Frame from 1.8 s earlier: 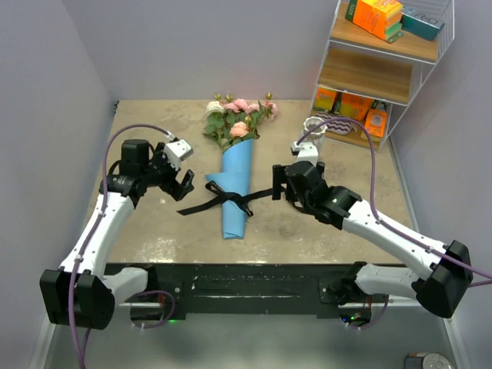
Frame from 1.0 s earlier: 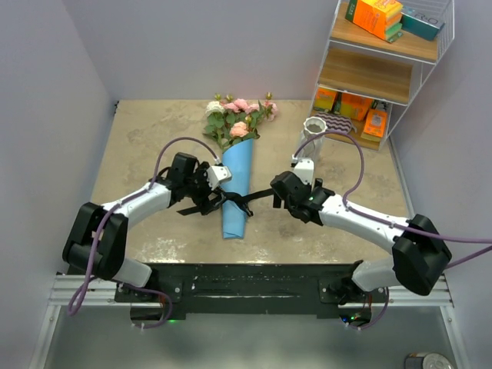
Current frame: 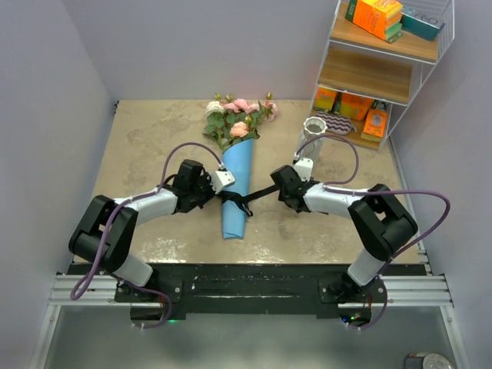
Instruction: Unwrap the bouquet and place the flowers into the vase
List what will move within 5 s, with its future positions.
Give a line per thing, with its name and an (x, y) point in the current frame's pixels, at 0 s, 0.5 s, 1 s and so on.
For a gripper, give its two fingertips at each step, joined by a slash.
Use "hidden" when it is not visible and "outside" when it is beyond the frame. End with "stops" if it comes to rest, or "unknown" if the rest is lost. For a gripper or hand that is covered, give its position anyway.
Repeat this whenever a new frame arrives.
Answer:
blue wrapping paper: (234, 189) (228, 187) (223, 187) (219, 188) (218, 188) (226, 191) (232, 192) stops
black ribbon: (236, 198) (233, 190) (241, 192) (250, 195) (254, 196) (255, 197) (256, 198) stops
pink rose stem with two blooms and bud: (249, 154) (246, 154) (242, 154) (238, 155) (236, 155) (241, 156) stops
white rose stem: (221, 155) (218, 154) (214, 153) (209, 153) (208, 153) (212, 154) stops
pink rose stem: (234, 154) (231, 154) (227, 154) (223, 154) (221, 154) (225, 155) stops
peach rose stem: (237, 169) (232, 168) (226, 168) (219, 168) (217, 168) (224, 169) (228, 171) stops
robot's left gripper: (212, 194)/(212, 195) (192, 174)/(192, 174) (140, 168)/(140, 168) (141, 158)/(162, 175) (182, 187)/(195, 203) (200, 196)/(211, 212) (201, 185)/(210, 203) (150, 182)/(170, 192) (155, 174)/(174, 186) (206, 144)/(213, 156) (221, 139)/(226, 152)
robot's right gripper: (288, 195)/(300, 197) (299, 193)/(299, 193) (349, 181)/(349, 181) (353, 165)/(377, 182) (319, 169)/(345, 177) (280, 196)/(306, 197) (257, 214)/(283, 208) (217, 247)/(236, 229) (219, 205)/(241, 193) (249, 188)/(274, 180) (249, 194)/(270, 186)

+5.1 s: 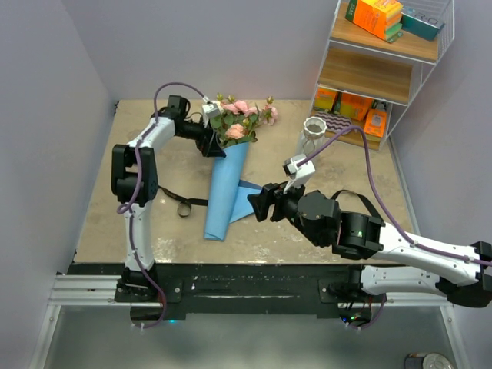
blue wrapping paper: (232, 192) (232, 192) (232, 192) (232, 192) (232, 193) (232, 194) (232, 194) (232, 194) (233, 198) (228, 196) (213, 189)
pink rose stem with two blooms and bud: (244, 156) (244, 156) (244, 156) (244, 156) (244, 157) (244, 157) (244, 157) (244, 157) (244, 160) (241, 159) (233, 156)
peach rose stem: (228, 171) (228, 171) (228, 171) (228, 171) (228, 172) (228, 172) (228, 172) (228, 172) (228, 176) (225, 174) (217, 169)
robot's left gripper: (221, 142)/(226, 155) (222, 145)/(225, 154) (221, 150)/(224, 158) (222, 155)/(222, 155) (221, 148)/(221, 148) (221, 140)/(222, 149) (221, 150)/(222, 158) (222, 155)/(222, 160) (221, 164)/(221, 164) (223, 148)/(223, 148) (231, 141)/(232, 155)
robot's right gripper: (249, 195)/(269, 187) (251, 195)/(268, 187) (253, 194)/(269, 188) (251, 194)/(267, 188) (256, 193)/(271, 187) (257, 195)/(274, 189) (255, 197)/(271, 190) (252, 202)/(266, 194) (250, 201)/(262, 195) (254, 201)/(265, 195) (261, 200)/(276, 193)

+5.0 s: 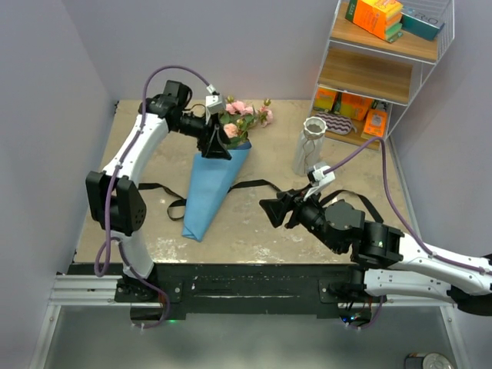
blue wrapping paper: (212, 188) (213, 189) (213, 189) (211, 188) (212, 189) (212, 189) (212, 190) (211, 188) (216, 196) (224, 202) (228, 208)
robot's left gripper: (230, 142)/(232, 156) (206, 144)/(209, 157) (209, 163)/(209, 164) (215, 150)/(216, 154) (232, 152)/(232, 170) (213, 149)/(215, 164) (211, 161)/(211, 161) (226, 159)/(226, 159) (244, 174)/(246, 191) (203, 136)/(215, 153) (209, 172)/(217, 184)
robot's right gripper: (261, 200)/(276, 193) (259, 202)/(274, 195) (259, 201)/(273, 195) (262, 203)/(275, 197) (265, 202)/(282, 195) (263, 204)/(280, 196) (261, 204)/(278, 197) (264, 203)/(280, 196) (269, 202)/(288, 194) stops

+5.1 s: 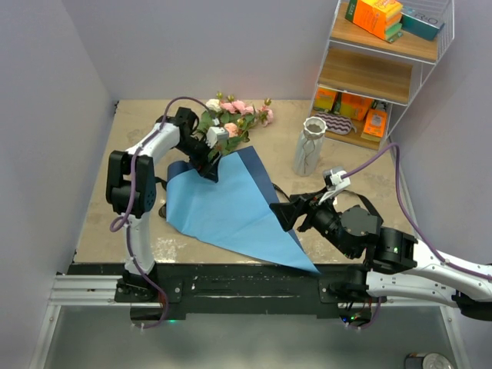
blue wrapping paper: (229, 208) (229, 208) (229, 208) (229, 208) (229, 208) (228, 208) (226, 208) (221, 208) (218, 210) (212, 223) (212, 223)
robot's left gripper: (209, 168)/(218, 181) (211, 161)/(220, 174) (210, 159)/(220, 172) (212, 166)/(217, 175) (214, 170)/(214, 170) (215, 165)/(215, 165) (207, 188)/(207, 188) (197, 223)/(197, 224) (182, 235)/(182, 236) (183, 158)/(193, 181) (186, 188)/(198, 204)
robot's right gripper: (271, 203)/(289, 195) (270, 204)/(288, 197) (270, 204)/(287, 197) (270, 203)/(287, 196) (270, 203)/(285, 197) (269, 202)/(284, 196) (262, 192)/(278, 185) (244, 187)/(261, 180) (213, 214)/(225, 207) (205, 260)/(215, 250) (228, 207)/(243, 201)

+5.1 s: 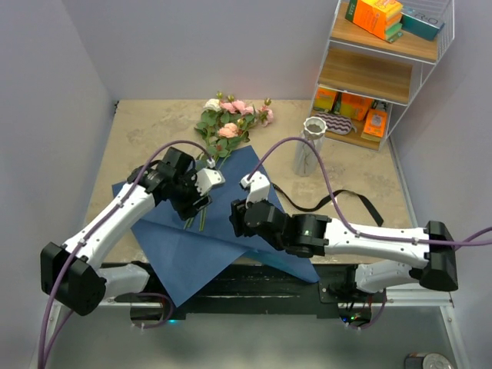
blue wrapping paper: (212, 223) (212, 224) (212, 223) (220, 229) (233, 246) (234, 253) stops
black ribbon: (258, 198) (258, 198) (258, 198) (265, 199) (277, 203) (281, 204) stops
pink rose stem with two blooms and bud: (232, 155) (232, 155) (232, 155) (234, 155) (240, 156) (242, 156) (242, 156) (244, 156) (246, 155) (250, 132) (255, 108)
peach rose stem: (215, 169) (215, 169) (215, 169) (218, 170) (225, 171) (228, 171) (228, 171) (230, 171) (231, 171) (229, 173) (227, 175)
robot's left gripper: (187, 198)/(195, 214) (178, 206)/(183, 221) (168, 193)/(177, 205) (170, 191)/(178, 202) (203, 198)/(208, 209) (173, 167)/(184, 178) (153, 183)/(164, 192) (153, 189)/(163, 197) (147, 189)/(157, 197) stops
robot's right gripper: (231, 217)/(245, 211) (222, 291)/(232, 281) (225, 204)/(240, 201) (230, 226)/(241, 223) (250, 265)/(262, 260) (238, 208)/(250, 206) (228, 186)/(236, 185) (228, 175)/(234, 175) (235, 172)/(240, 172) (238, 171)/(238, 171) (244, 144)/(244, 144)

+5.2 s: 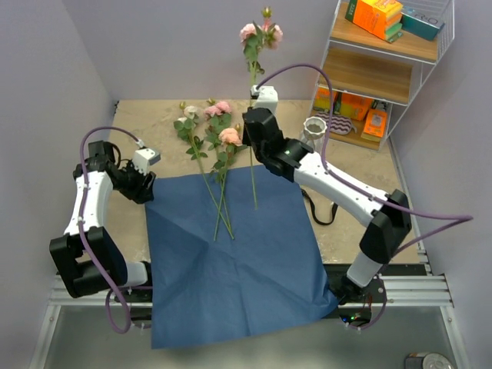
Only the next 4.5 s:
pink rose stem with two blooms and bud: (257, 96) (289, 31) (355, 30) (351, 40) (342, 61) (334, 93) (332, 112) (360, 110) stops
robot's right gripper: (250, 125)/(250, 125) (288, 66)/(288, 66) (350, 39)/(350, 39) (349, 49)/(350, 49) (332, 80)/(332, 80) (320, 94)/(342, 99) (261, 165)/(284, 163) (221, 175)/(235, 173) (229, 180)/(238, 178) (226, 179)/(239, 177)

